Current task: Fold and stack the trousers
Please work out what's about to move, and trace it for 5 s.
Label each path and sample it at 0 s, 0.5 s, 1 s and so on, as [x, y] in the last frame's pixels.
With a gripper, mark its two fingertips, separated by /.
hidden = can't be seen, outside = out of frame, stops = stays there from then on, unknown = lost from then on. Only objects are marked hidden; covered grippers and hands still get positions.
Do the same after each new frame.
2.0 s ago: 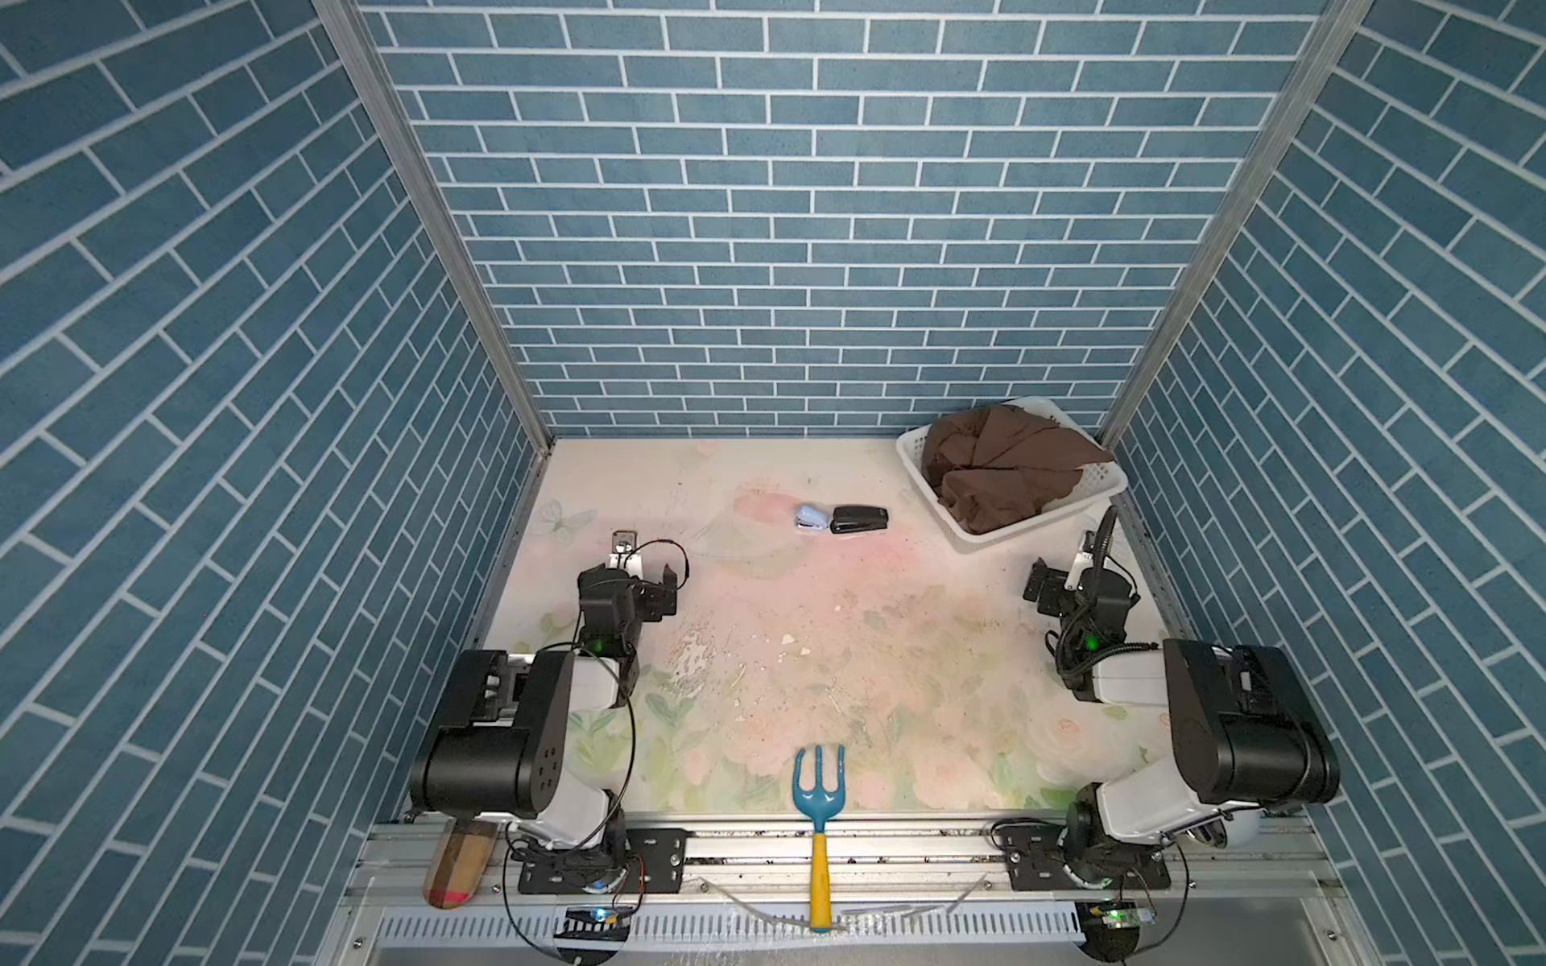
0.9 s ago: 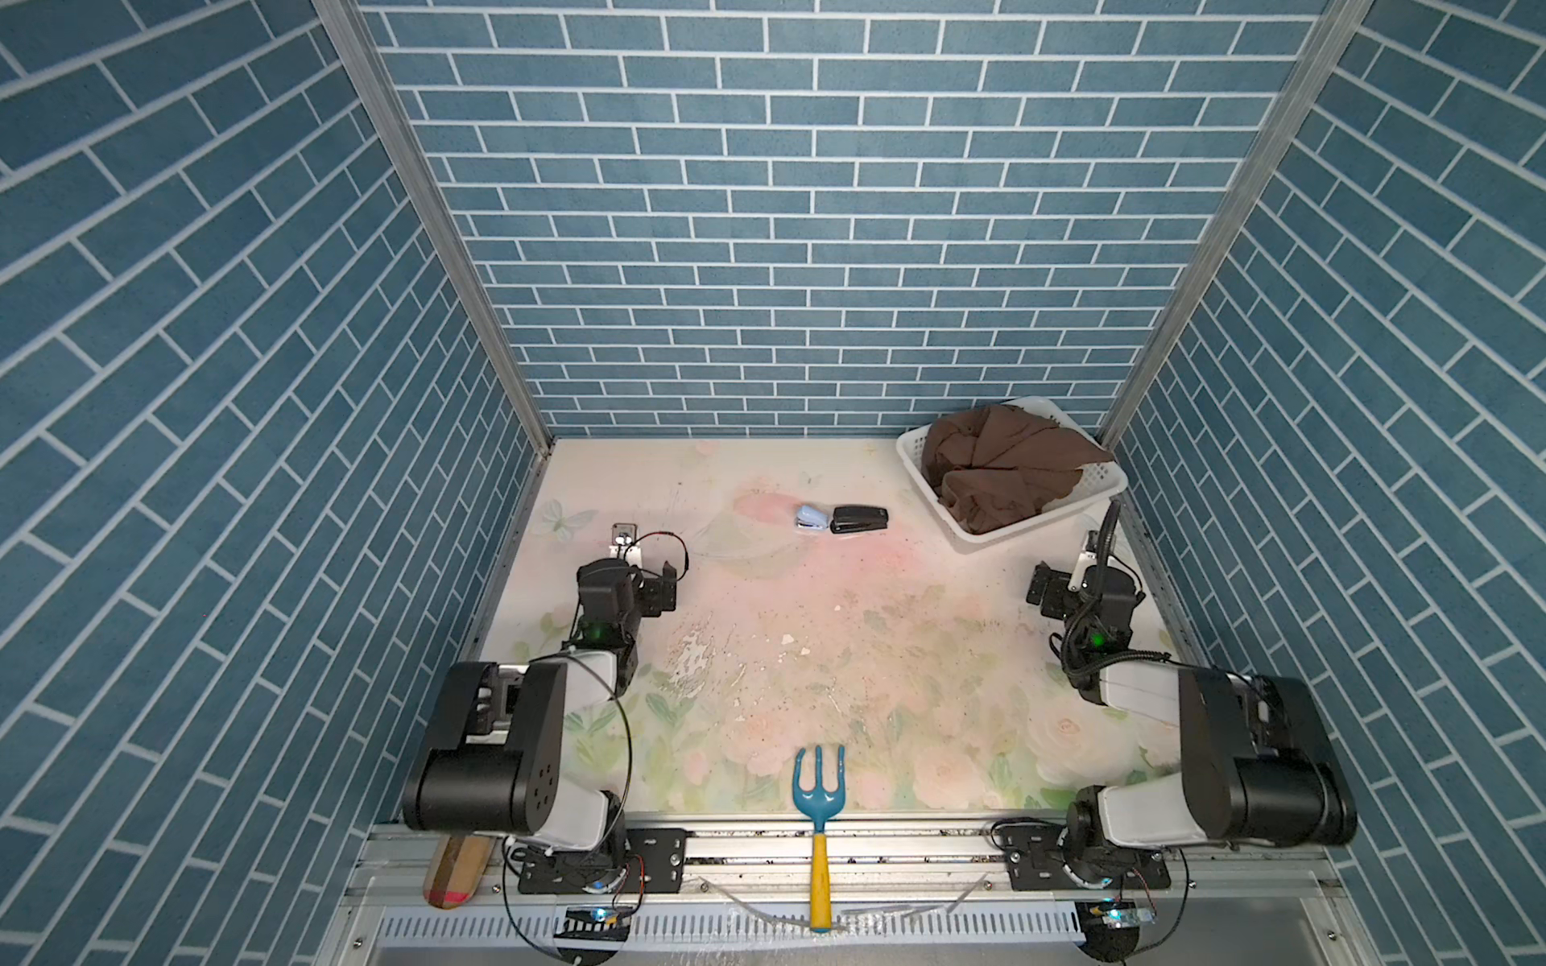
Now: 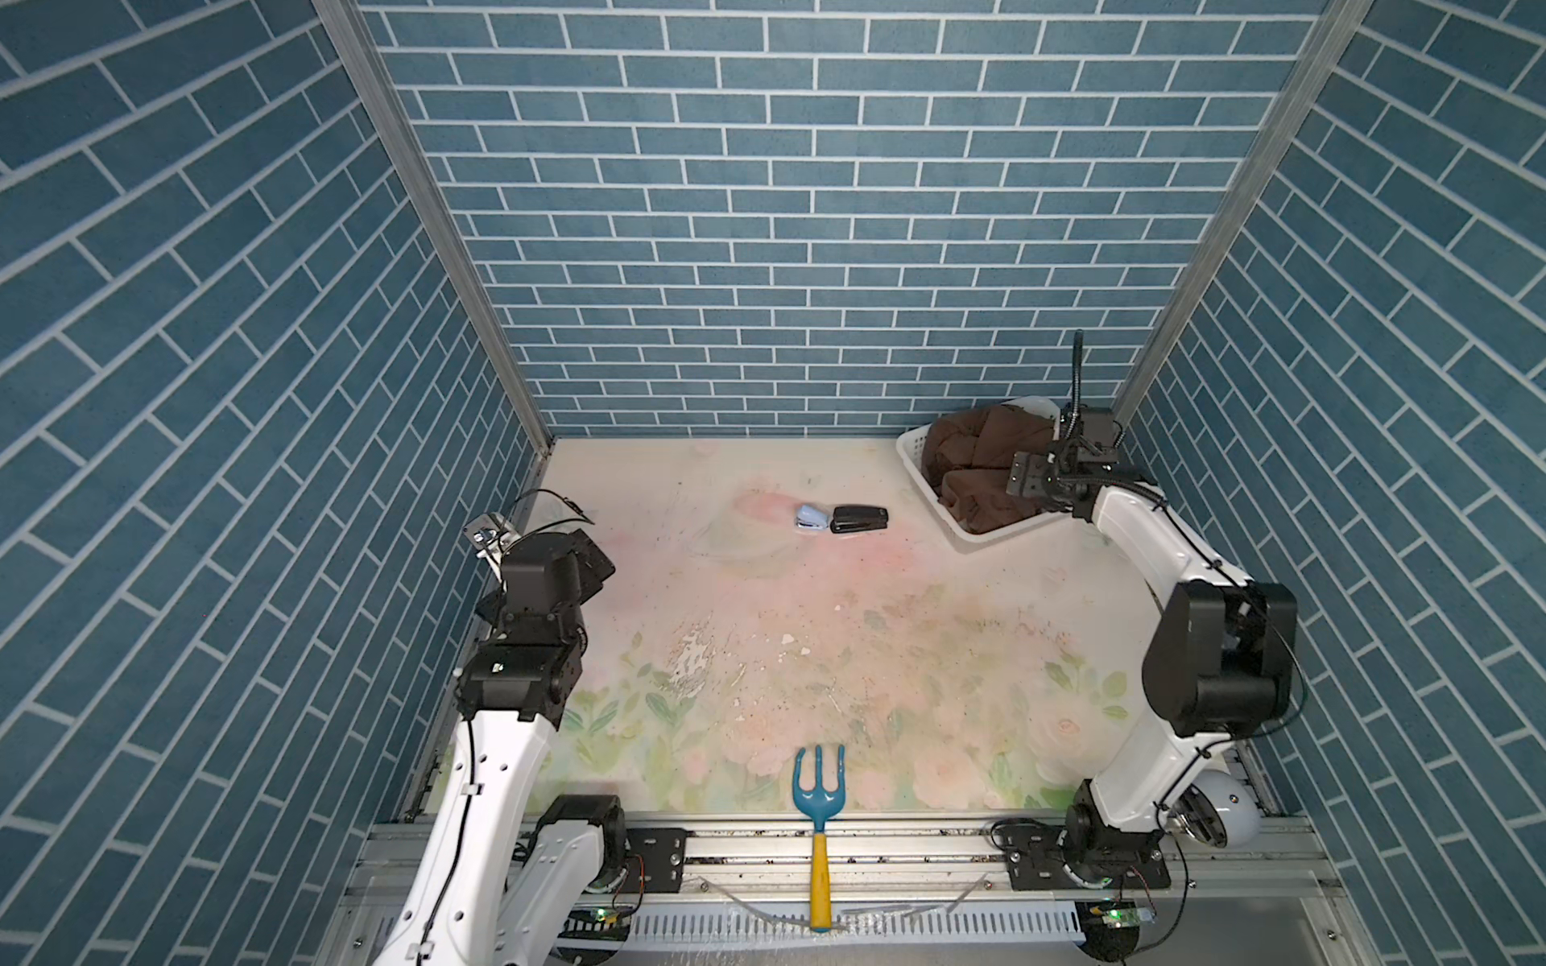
brown trousers: [1000, 466] [993, 469] [995, 456] [947, 362] [790, 558] [790, 597] [790, 597] [798, 591] [829, 554] stops
robot's left gripper: [517, 583]/[577, 539] [539, 603]/[601, 563] [581, 576]/[626, 547] [592, 536]/[635, 506] [546, 569]/[597, 529] [624, 574]/[676, 542] [756, 538]/[802, 524] [789, 517]/[790, 516] [662, 399]/[663, 399] [470, 448]/[471, 448] [464, 459]/[465, 458]
robot's right gripper: [1015, 473]/[1070, 483] [966, 470]/[1003, 482] [1011, 433]/[1018, 435] [985, 329]/[995, 326] [797, 477]/[827, 460] [835, 530]/[870, 512] [822, 595]/[853, 588] [858, 574]/[859, 574] [972, 489]/[973, 489] [1096, 451]/[1097, 452] [1117, 423]/[1118, 423]

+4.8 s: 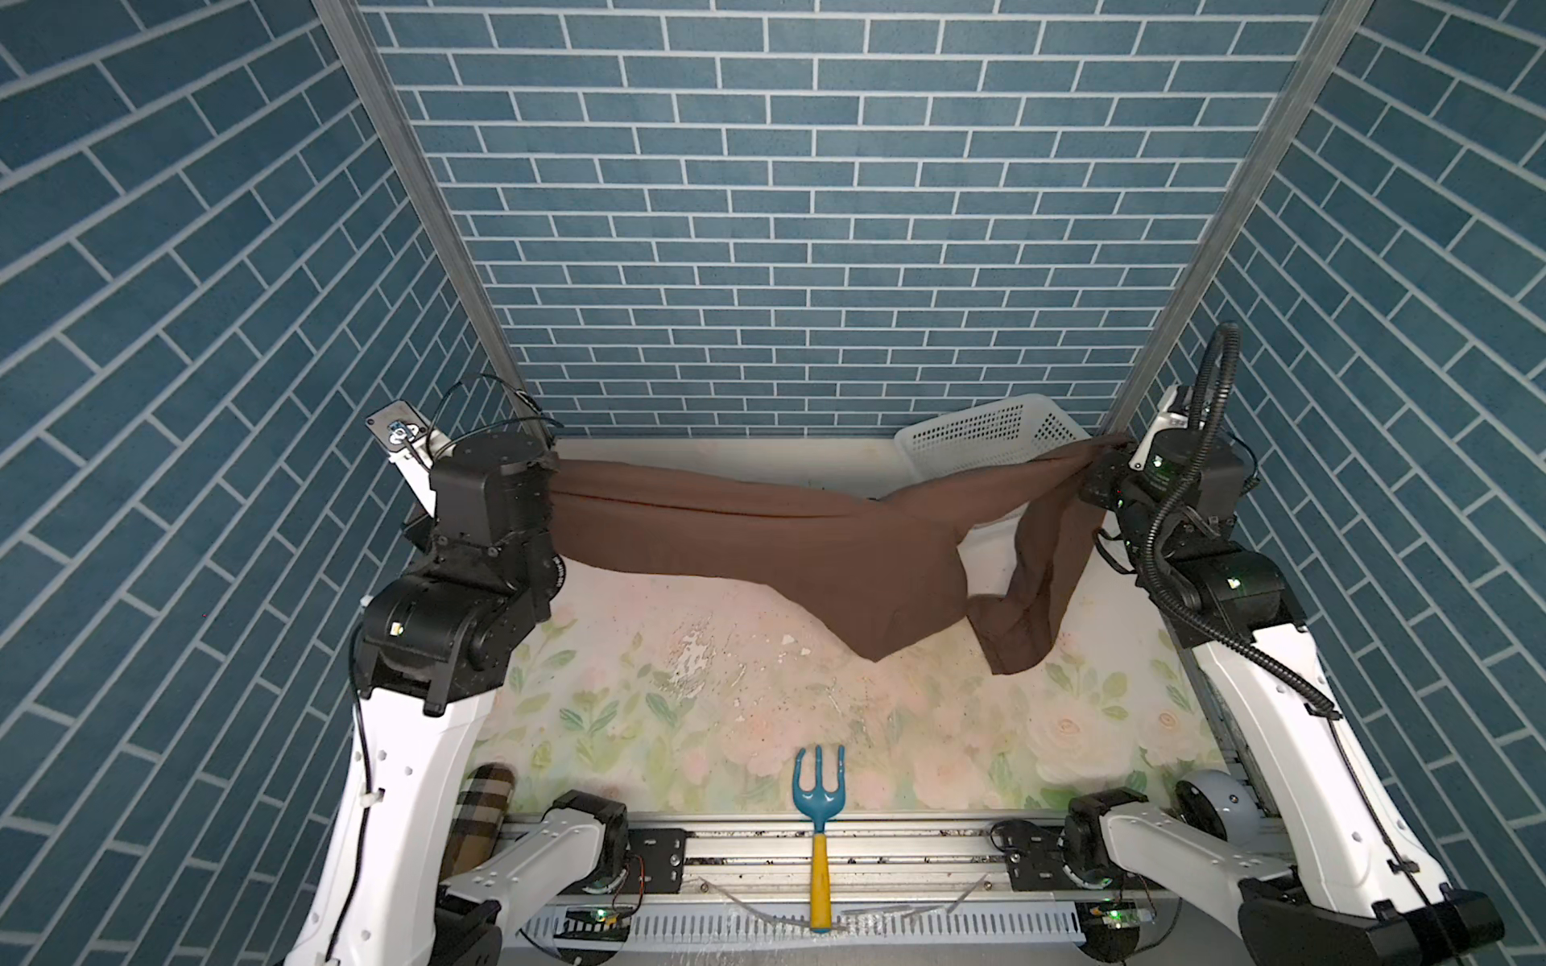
brown trousers: [843, 546] [824, 551] [751, 514] [664, 500] [809, 625] [819, 636] [828, 646] [833, 652] [841, 639] [865, 621] [878, 622]
robot's left gripper: [456, 473]/[457, 472] [511, 444]/[512, 444] [530, 353]/[531, 352] [545, 316]/[546, 315] [882, 483]/[883, 482] [951, 543]/[997, 530] [707, 563]/[744, 554] [675, 632]/[721, 615] [701, 603]/[701, 603] [653, 585]/[696, 562] [746, 609]/[795, 592]
robot's right gripper: [1124, 444]/[1126, 445] [1040, 417]/[1041, 417] [764, 394]/[765, 394] [835, 417]/[836, 416] [923, 543]/[954, 554] [1008, 516]/[1044, 523] [917, 551]/[930, 548] [847, 599]/[876, 586] [866, 587]/[867, 587] [940, 497]/[941, 497] [935, 510]/[936, 510]

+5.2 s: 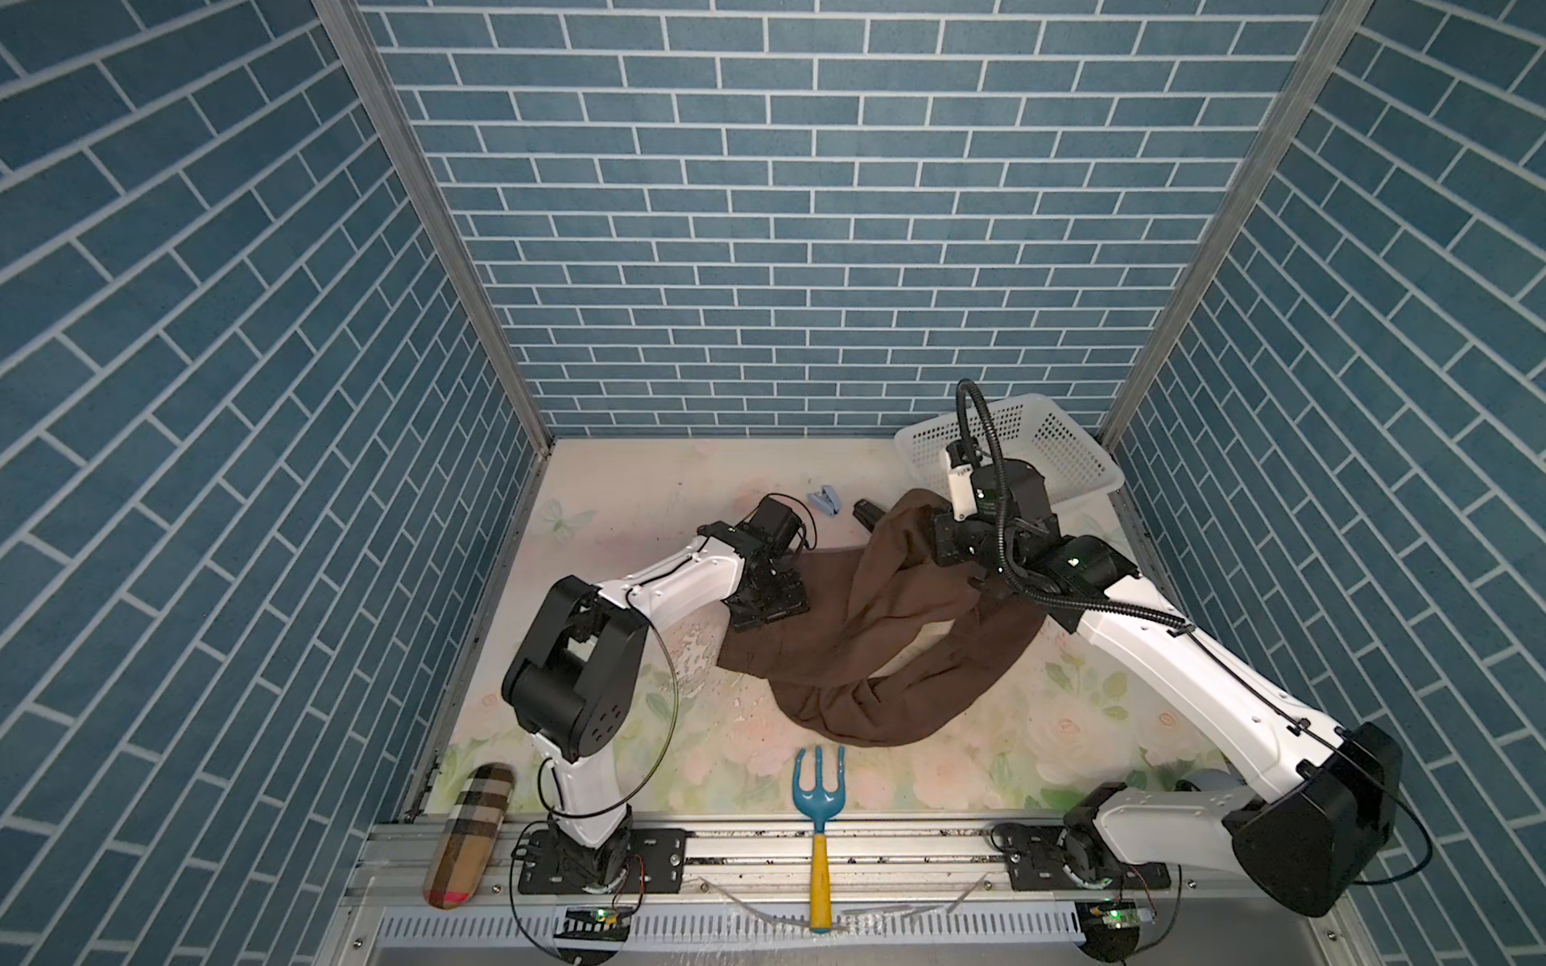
brown trousers: [879, 623] [865, 597] [814, 581] [782, 605] [785, 614] [785, 615] [789, 612] [811, 605] [823, 598] [822, 592] [780, 596]
robot's left gripper: [762, 623]/[800, 610] [752, 517]/[754, 516] [682, 503]/[685, 502] [693, 529]/[696, 528] [689, 541]/[692, 540] [698, 549]/[700, 547] [687, 553]/[724, 529] [652, 592]/[701, 560] [698, 547]/[714, 534] [699, 494]/[701, 493] [570, 473]/[572, 471]
robot's right gripper: [937, 512]/[938, 511] [946, 514]/[947, 513] [867, 553]/[899, 542] [739, 537]/[767, 514] [695, 556]/[718, 536] [688, 573]/[708, 556] [703, 563]/[704, 562] [743, 512]/[744, 512] [732, 515]/[732, 516] [779, 487]/[780, 486] [1051, 518]/[1053, 518]

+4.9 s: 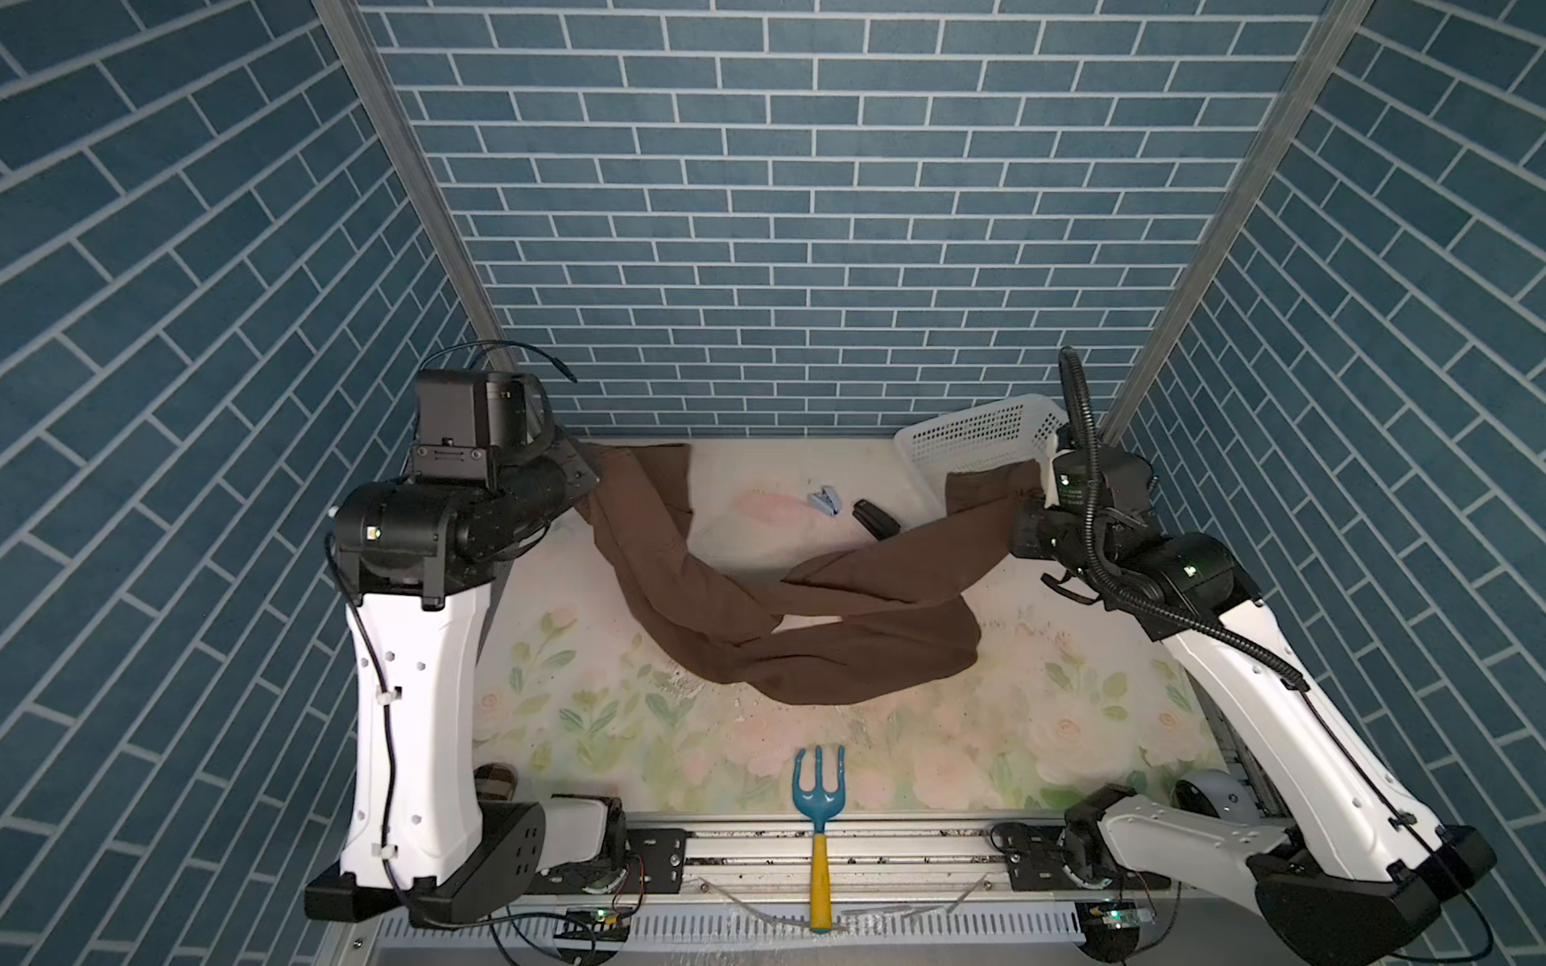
brown trousers: [792, 592] [703, 621] [703, 616] [692, 603] [751, 589] [768, 589] [719, 602] [698, 609] [702, 611] stops
robot's left gripper: [576, 469]/[578, 468] [555, 492]/[557, 490] [559, 495]/[561, 494] [569, 489]/[571, 487] [555, 478]/[557, 477] [556, 450]/[558, 449] [539, 462]/[541, 460] [547, 476]/[549, 474] [544, 475]/[547, 474] [536, 492]/[538, 490] [549, 502]/[551, 501]
robot's right gripper: [1030, 507]/[1032, 507] [1042, 589]/[1082, 598] [860, 614]/[883, 603] [745, 668]/[769, 647] [816, 571]/[817, 570] [892, 571]/[893, 570] [864, 550]/[885, 544] [940, 656]/[984, 651] [959, 687]/[960, 687] [973, 688]/[1039, 692] [955, 665]/[968, 669]

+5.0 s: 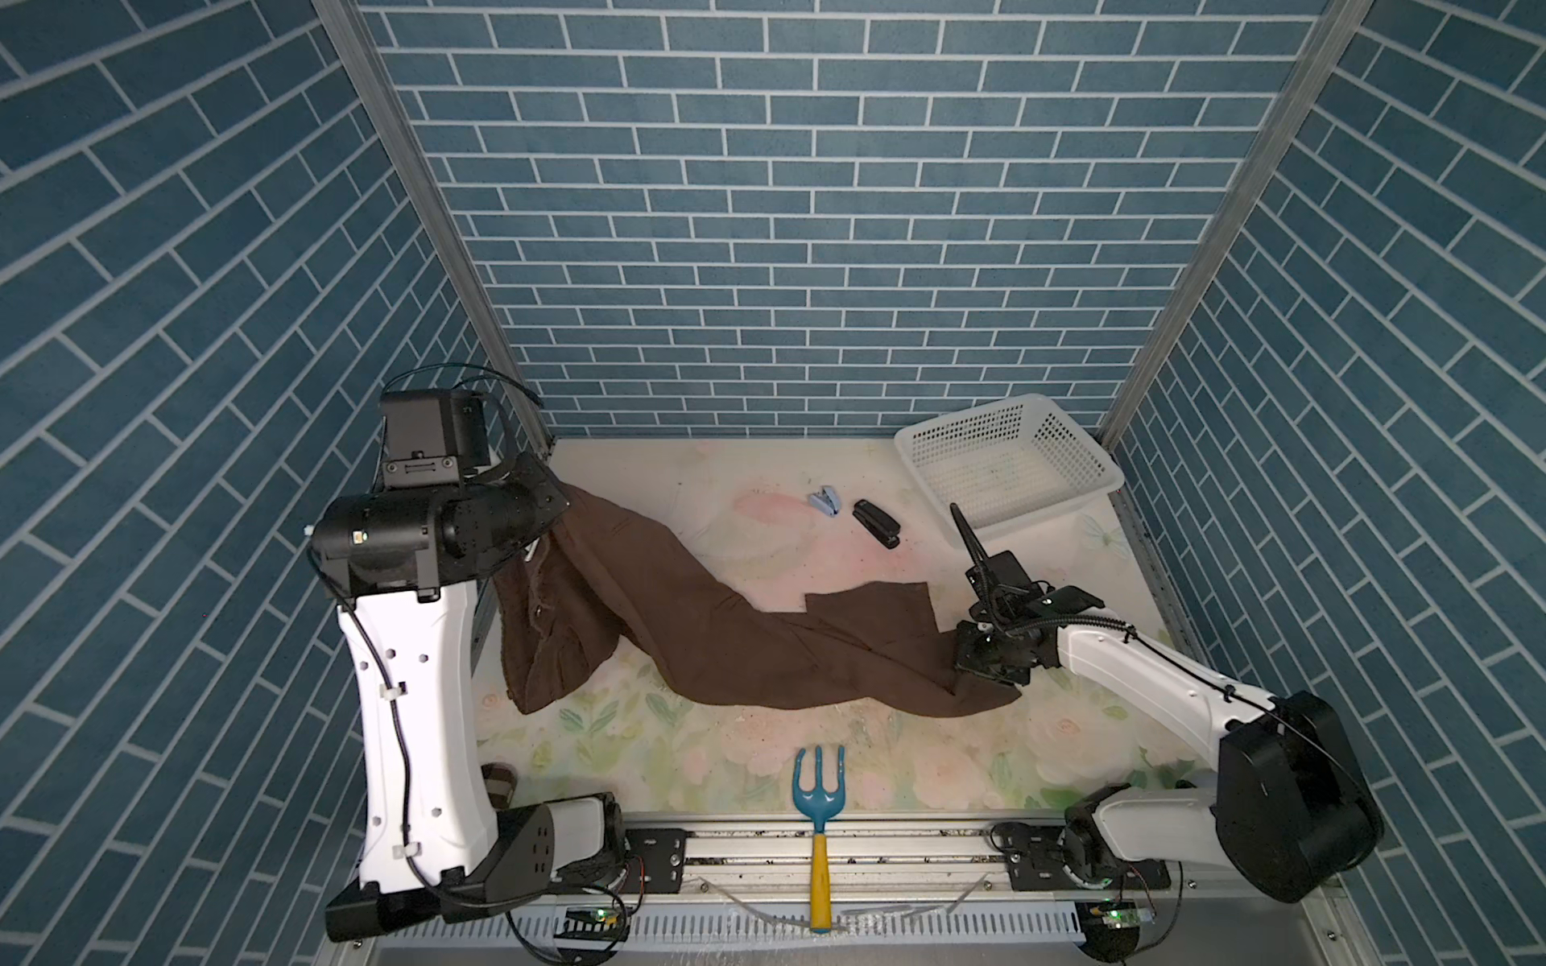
robot's left gripper: [549, 502]/[551, 501] [524, 486]/[526, 485] [484, 487]/[486, 485] [507, 475]/[510, 474] [511, 492]/[514, 490] [519, 502]/[521, 500] [523, 505]/[525, 503] stops
robot's right gripper: [954, 666]/[973, 671] [1000, 651]/[1000, 651] [1078, 619]/[1078, 620] [992, 576]/[994, 576] [942, 700]/[972, 700] [948, 695]/[987, 695] [953, 664]/[989, 664] [941, 628]/[976, 630] [921, 584]/[948, 587] [943, 628]/[974, 631] [1008, 628]/[1032, 635]

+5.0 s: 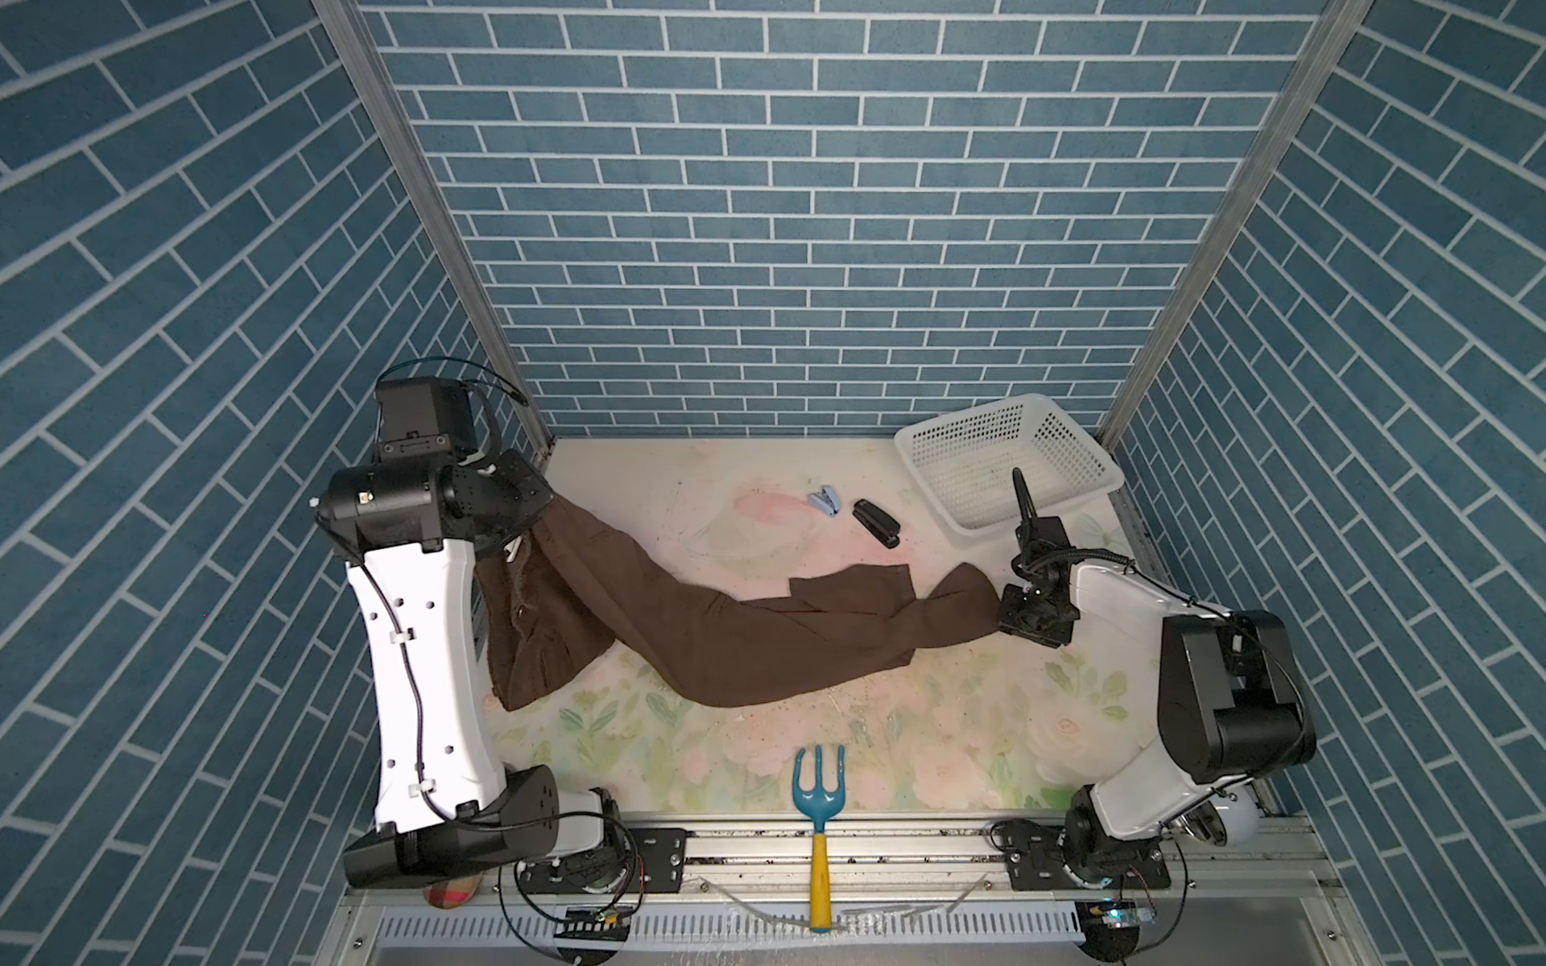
brown trousers: [700, 616] [700, 616] [705, 614] [732, 607] [746, 604] [741, 606] [739, 606] [741, 604] [754, 604] [767, 606] [777, 603]
robot's left gripper: [532, 507]/[534, 505] [531, 507]/[533, 505] [520, 500]/[522, 499] [510, 502]/[512, 501] [518, 502]/[520, 501] [529, 515]/[531, 513] [528, 513]/[530, 511] [527, 511]/[529, 509] [534, 514]/[536, 512] [525, 513]/[527, 511] [574, 505]/[575, 503]
robot's right gripper: [1006, 629]/[1030, 636] [994, 612]/[1010, 618] [1023, 608]/[1023, 608] [1129, 606]/[1129, 606] [1091, 570]/[1103, 581] [1046, 615]/[1067, 628] [1028, 666]/[1054, 680] [1055, 651]/[1056, 652] [1177, 574]/[1178, 574] [1234, 561]/[1235, 561] [1152, 579]/[1152, 580]

